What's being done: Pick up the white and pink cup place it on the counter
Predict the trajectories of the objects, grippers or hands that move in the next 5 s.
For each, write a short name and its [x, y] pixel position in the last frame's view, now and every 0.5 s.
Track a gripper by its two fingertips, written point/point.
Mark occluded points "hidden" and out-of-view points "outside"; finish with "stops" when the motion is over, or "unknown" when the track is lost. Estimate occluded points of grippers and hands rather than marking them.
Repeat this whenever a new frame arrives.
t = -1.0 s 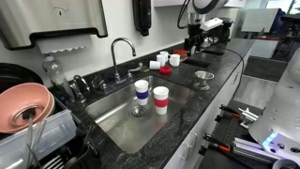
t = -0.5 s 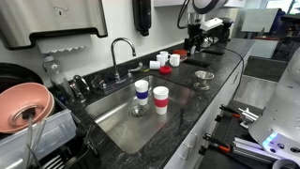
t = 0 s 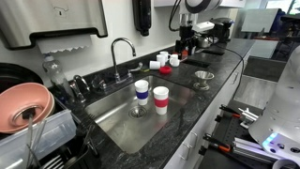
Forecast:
white cup with pink band: [161, 100] [161, 100] [161, 100] [161, 100] [161, 100] [161, 100] [161, 100] [162, 100] [163, 99] [158, 91] [155, 78]
gripper: [189, 55]/[180, 59] [180, 66]/[172, 69] [179, 65]/[171, 69] [176, 75]/[168, 79] [177, 80]/[169, 86] [173, 84]/[165, 90] [170, 85]/[162, 90] [171, 89]/[166, 93] [169, 91]/[168, 92] [163, 87]/[162, 87] [161, 66]/[160, 66]

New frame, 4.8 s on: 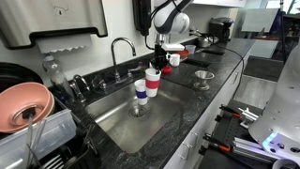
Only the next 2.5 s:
white cup with pink band: [152, 83] [158, 71] [164, 60] [171, 60] [172, 65] [172, 66]
gripper: [159, 75]/[158, 76] [165, 57]/[164, 57] [170, 54]/[170, 54] [177, 54]/[176, 54] [179, 57]/[178, 57] [182, 55]/[175, 55]

